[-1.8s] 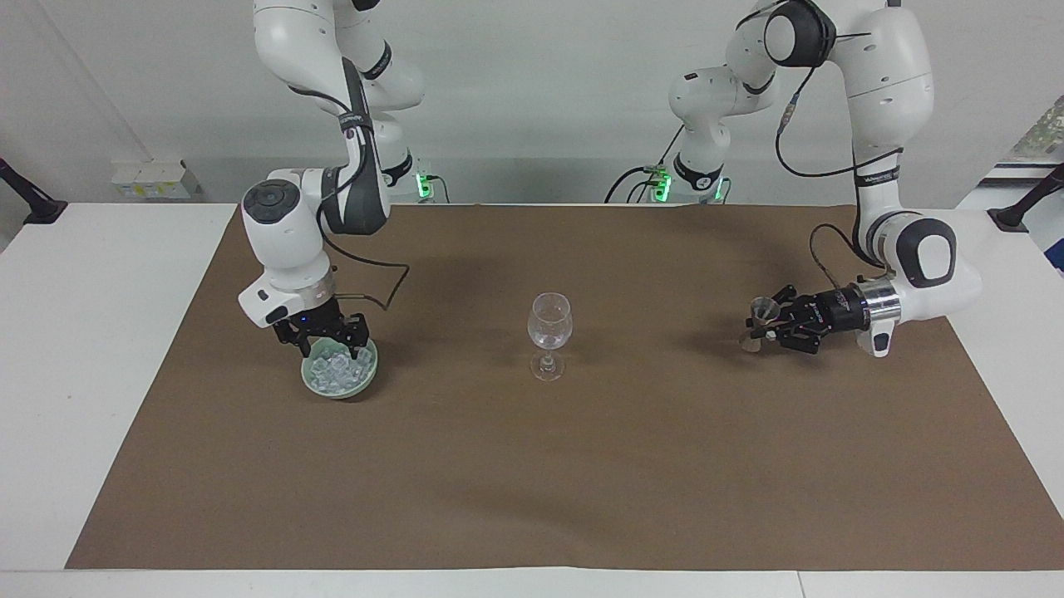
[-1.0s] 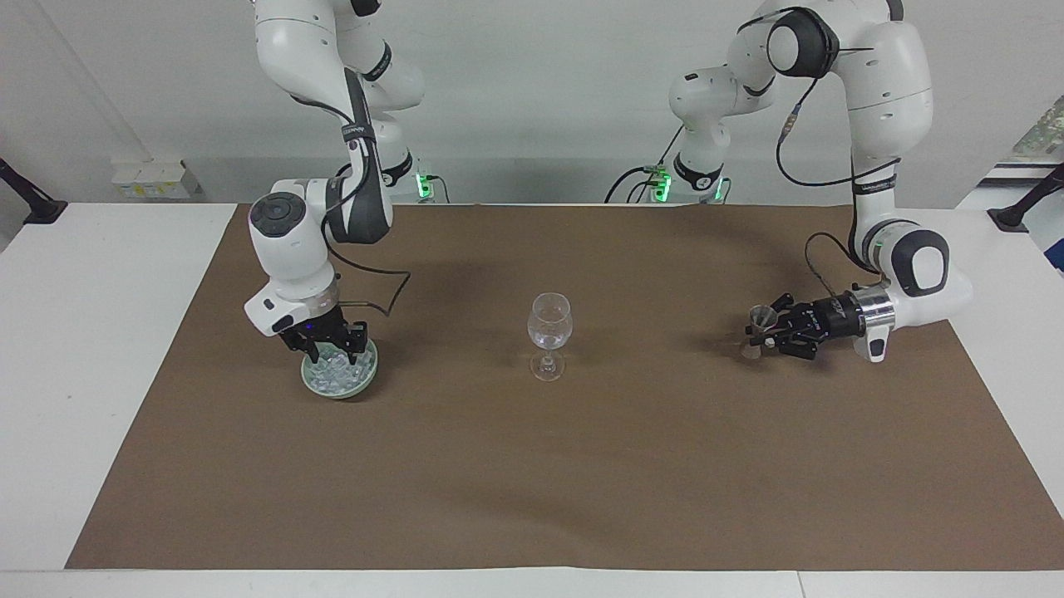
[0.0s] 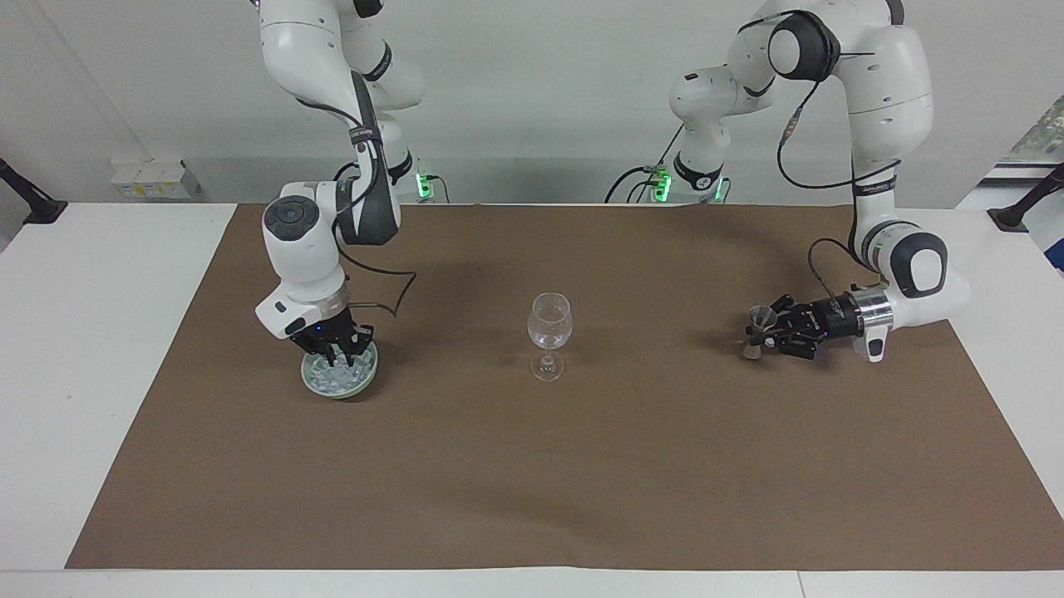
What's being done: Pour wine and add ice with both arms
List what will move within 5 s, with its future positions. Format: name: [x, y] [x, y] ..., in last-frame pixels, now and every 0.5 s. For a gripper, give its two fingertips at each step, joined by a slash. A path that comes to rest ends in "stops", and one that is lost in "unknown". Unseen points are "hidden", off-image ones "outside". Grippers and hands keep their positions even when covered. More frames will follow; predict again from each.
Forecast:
clear ice cube: [339, 360] [330, 355] [318, 337] [311, 313] [337, 280] [405, 258] [482, 262] [529, 271] [542, 283] [546, 290] [551, 300]
robot's left gripper: [752, 343]/[748, 334] [750, 343]/[747, 334] [749, 343]/[745, 334] [747, 343]/[744, 335] [753, 351]/[743, 327] [765, 354]/[750, 319] [783, 347]/[769, 313] [813, 327]/[802, 297] [838, 315]/[834, 287] [846, 295]/[851, 272] [856, 273]/[869, 253]
robot's right gripper: [335, 362]/[350, 363] [328, 362]/[344, 362] [311, 334]/[328, 335] [304, 291]/[321, 291] [318, 267]/[336, 268] [398, 256]/[416, 258] [480, 260]/[498, 262] [524, 272]/[541, 275] [536, 283]/[553, 285] [538, 296]/[554, 298] [542, 300]/[559, 302]

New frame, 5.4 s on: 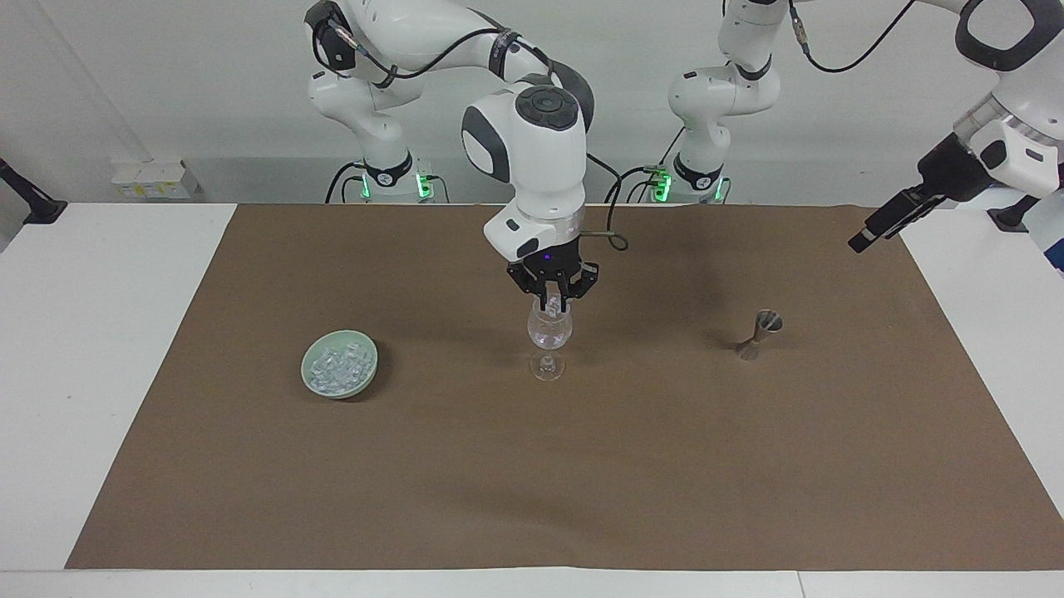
clear ice cube: [552, 306] [552, 307] [550, 309] [550, 309] [550, 309] [549, 326] [549, 336] stops
robot's left gripper: [858, 244]/[886, 232] [838, 214]/[890, 213] [804, 192]/[861, 195] [812, 211]/[871, 212] [817, 209]/[876, 209] stops
robot's right gripper: [546, 308]/[563, 310] [544, 310]/[560, 312] [544, 311]/[560, 312] [542, 311]/[558, 314] [542, 311]/[559, 313] [541, 311]/[560, 313] [541, 310]/[561, 313] [541, 305]/[561, 307] [531, 283]/[554, 286] [461, 257]/[499, 265] [378, 226]/[435, 241]

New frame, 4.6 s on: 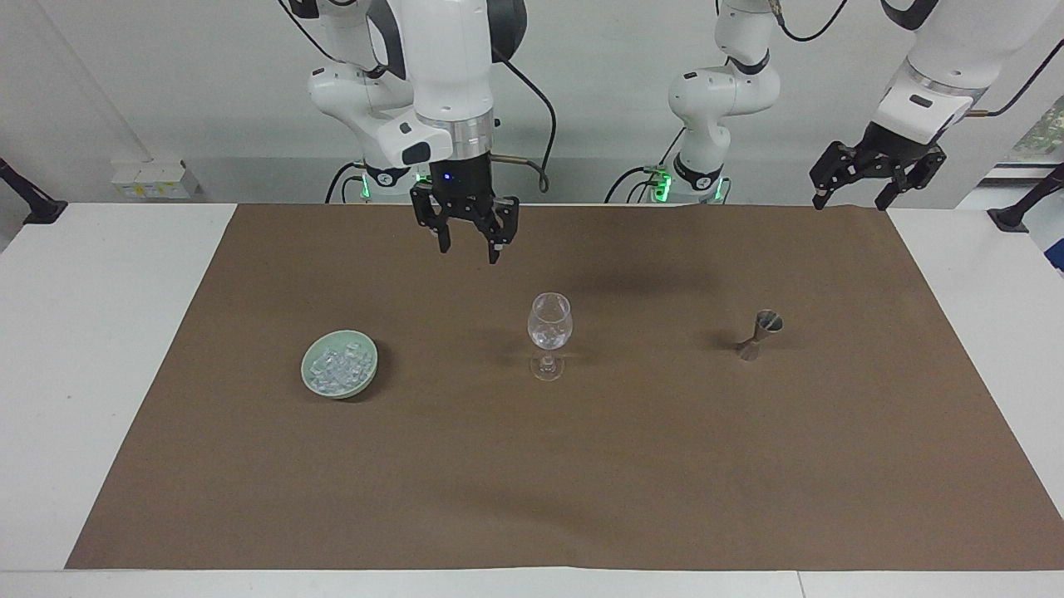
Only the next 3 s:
robot's right gripper: [446, 249]/[490, 259] [366, 218]/[423, 233] [323, 159]/[381, 170] [284, 132]/[344, 140] [275, 133]/[337, 138] [267, 139]/[328, 145] [259, 144]/[319, 151]

